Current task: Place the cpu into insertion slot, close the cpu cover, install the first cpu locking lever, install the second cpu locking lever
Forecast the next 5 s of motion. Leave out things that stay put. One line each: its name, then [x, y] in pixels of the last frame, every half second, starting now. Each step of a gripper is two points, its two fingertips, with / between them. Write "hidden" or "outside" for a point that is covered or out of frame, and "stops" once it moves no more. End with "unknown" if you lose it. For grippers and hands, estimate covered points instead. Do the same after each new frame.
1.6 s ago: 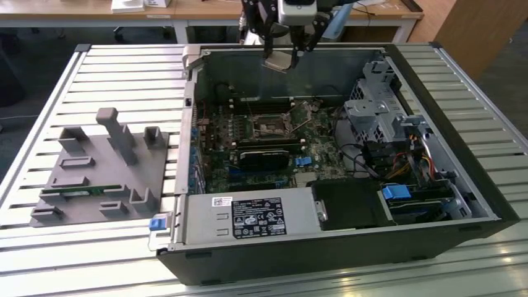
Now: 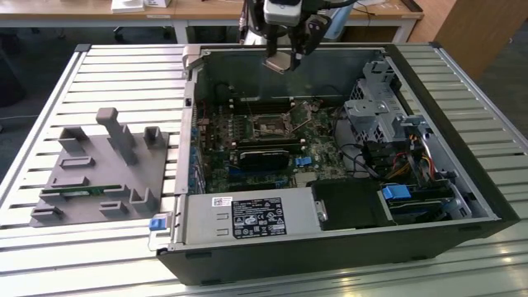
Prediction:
gripper: [292, 75]/[273, 65] [292, 76]/[274, 65] [292, 77]/[275, 65] [292, 78]/[276, 65] [292, 79]/[277, 65] [292, 79]/[278, 66] [291, 80]/[279, 66] [291, 81]/[280, 66] stops

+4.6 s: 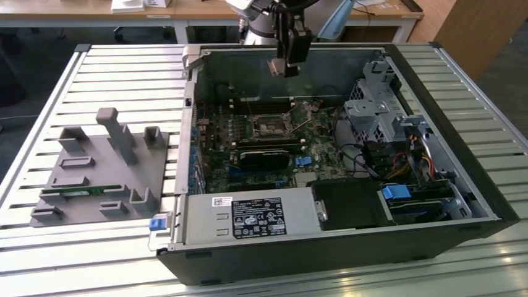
silver CPU chip: [280, 67] [280, 69] [280, 71] [280, 72] [279, 73] [279, 74] [279, 75] [279, 76] [279, 78] stops
gripper: [289, 83]/[283, 68] [289, 85]/[283, 69] [289, 87]/[283, 71] [289, 88]/[283, 72] [289, 89]/[283, 73] [289, 90]/[283, 74] [288, 91]/[283, 76] [288, 93]/[283, 77] [288, 94]/[282, 79] stops

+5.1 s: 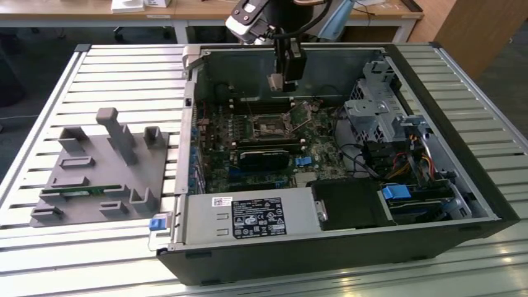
silver CPU chip: [279, 82] [278, 85] [278, 88] [278, 91] [277, 92] [277, 94] [277, 96] [277, 97] stops
gripper: [287, 98]/[282, 83] [287, 102]/[281, 86] [286, 105]/[281, 89] [286, 107]/[281, 92] [286, 108]/[281, 93] [285, 110]/[280, 95] [285, 111]/[280, 96] [285, 112]/[280, 97] stops

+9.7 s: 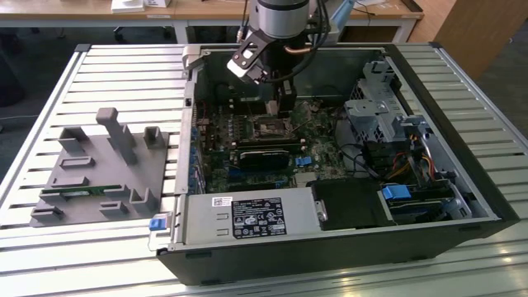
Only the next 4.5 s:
gripper: [282, 124]/[279, 109] [282, 124]/[279, 109] [282, 124]/[278, 109] [282, 125]/[278, 110] [281, 125]/[278, 110] [281, 127]/[277, 113] [280, 130]/[277, 115] [280, 131]/[277, 116] stops

